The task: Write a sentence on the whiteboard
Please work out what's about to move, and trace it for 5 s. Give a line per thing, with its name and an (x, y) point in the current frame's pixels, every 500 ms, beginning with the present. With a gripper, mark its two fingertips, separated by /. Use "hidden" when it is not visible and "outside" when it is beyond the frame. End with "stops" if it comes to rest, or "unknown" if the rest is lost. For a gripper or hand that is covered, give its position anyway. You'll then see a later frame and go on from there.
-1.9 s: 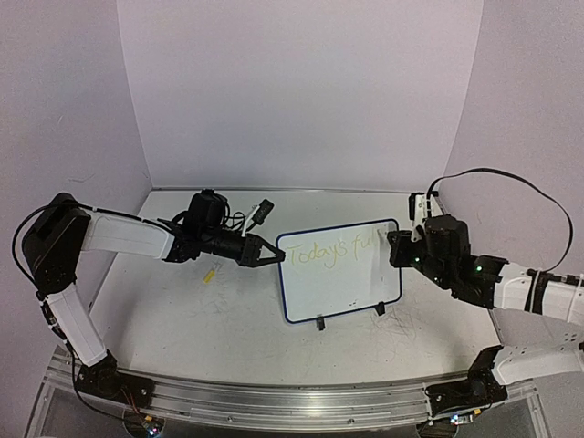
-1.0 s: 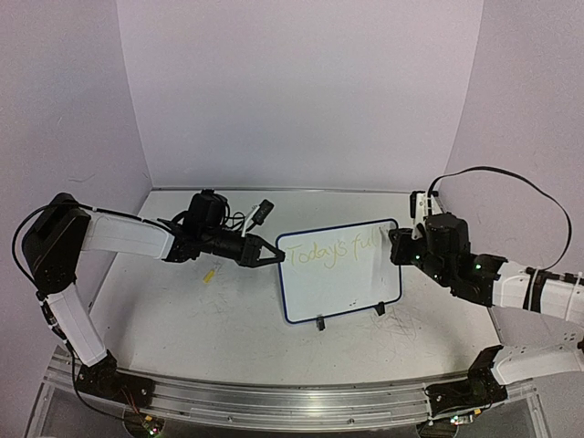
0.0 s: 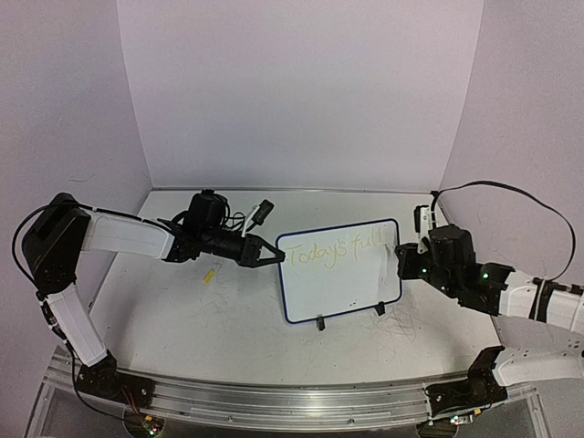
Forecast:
white marker with yellow ink: (398, 250) (364, 268) (314, 297) (310, 292) (308, 296) (309, 298) (312, 296) (312, 291) (315, 285) (320, 278) (320, 279)
right gripper: (395, 252)/(397, 247) (360, 270)/(362, 265) (311, 299)/(314, 294) (308, 294)/(309, 290) (305, 297)/(307, 293) (306, 300)/(308, 295) (310, 297)/(312, 293) (309, 293)/(311, 288) (312, 286)/(314, 281) (317, 278)/(319, 274) (317, 280)/(319, 276)

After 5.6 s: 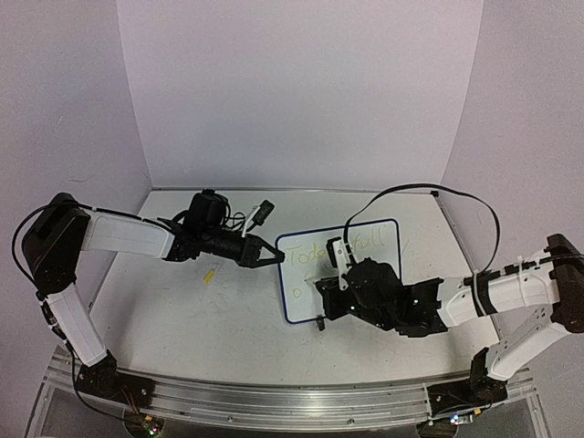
white marker with yellow ink: (318, 285) (317, 302) (314, 307) (315, 295) (316, 295) (325, 289) (348, 272) (349, 275) (348, 278) (344, 281) (337, 286)
right gripper: (316, 286)/(318, 281) (314, 304)/(316, 299) (310, 308)/(313, 303) (312, 297)/(315, 292) (313, 297)/(315, 292) (322, 291)/(325, 287) (346, 274)/(348, 269) (346, 277)/(348, 272) (345, 280)/(347, 275) (341, 282)/(343, 278) (334, 287)/(336, 282)

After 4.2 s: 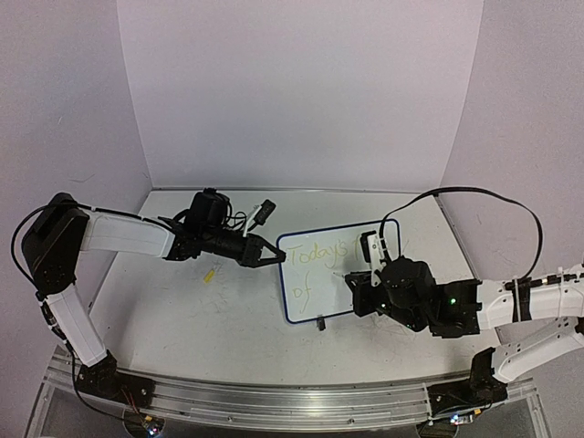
white marker with yellow ink: (348, 278) (341, 283) (334, 287) (335, 285) (333, 286) (333, 298) (340, 283) (339, 282) (341, 282) (340, 284) (339, 287)
right gripper: (345, 280)/(347, 276) (338, 284)/(340, 280) (331, 288)/(333, 284) (331, 287)/(334, 282) (330, 287)/(332, 283) (330, 299)/(332, 295) (338, 284)/(339, 279) (336, 283)/(338, 278) (339, 283)/(341, 278) (338, 285)/(340, 281) (337, 289)/(339, 285)

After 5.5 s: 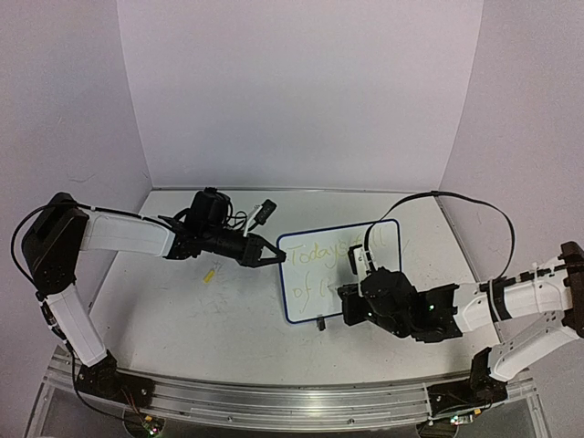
white marker with yellow ink: (339, 291) (342, 293) (346, 290) (348, 287) (346, 287) (344, 291) (346, 292) (348, 288) (348, 291) (349, 297) (346, 302)
right gripper: (337, 292)/(339, 287) (339, 295)/(341, 291) (343, 291)/(345, 287) (345, 288)/(347, 283) (343, 288)/(345, 283) (341, 293)/(343, 288) (344, 294)/(346, 289) (345, 289)/(347, 284) (346, 292)/(347, 287) (347, 299)/(349, 294) (343, 303)/(345, 298)

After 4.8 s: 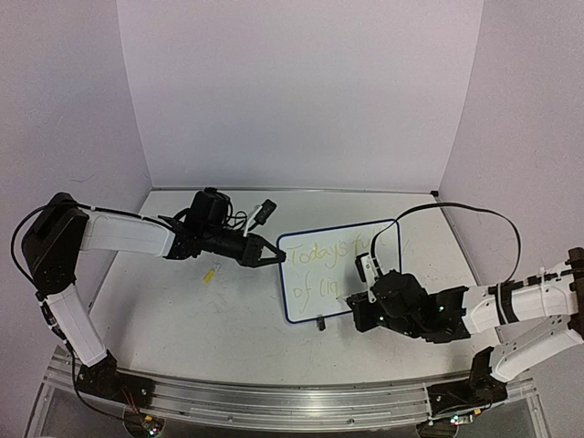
white marker with yellow ink: (349, 301) (341, 303) (353, 290) (358, 289) (359, 287) (358, 285) (355, 281) (353, 282) (352, 284) (352, 288) (351, 291)
right gripper: (346, 302)/(348, 297) (338, 304)/(340, 299) (351, 291)/(353, 287) (356, 290)/(358, 285) (356, 288)/(358, 284) (355, 286)/(357, 281) (352, 282)/(354, 277) (351, 283)/(352, 278) (349, 285)/(351, 281) (349, 289)/(351, 285) (349, 292)/(350, 288)

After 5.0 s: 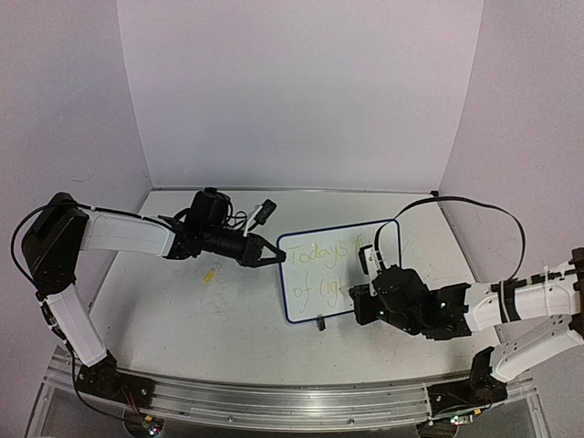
white marker with yellow ink: (351, 291) (352, 287) (354, 290) (359, 286) (361, 278) (360, 276) (359, 279) (359, 285) (359, 289) (361, 285) (360, 283)
right gripper: (349, 293)/(350, 288) (349, 288)/(351, 284) (351, 291)/(353, 287) (356, 288)/(358, 283) (359, 279)/(360, 275) (357, 277)/(359, 272) (356, 280)/(358, 276) (356, 287)/(358, 282) (356, 291)/(358, 286) (358, 287)/(360, 283) (357, 284)/(359, 280)

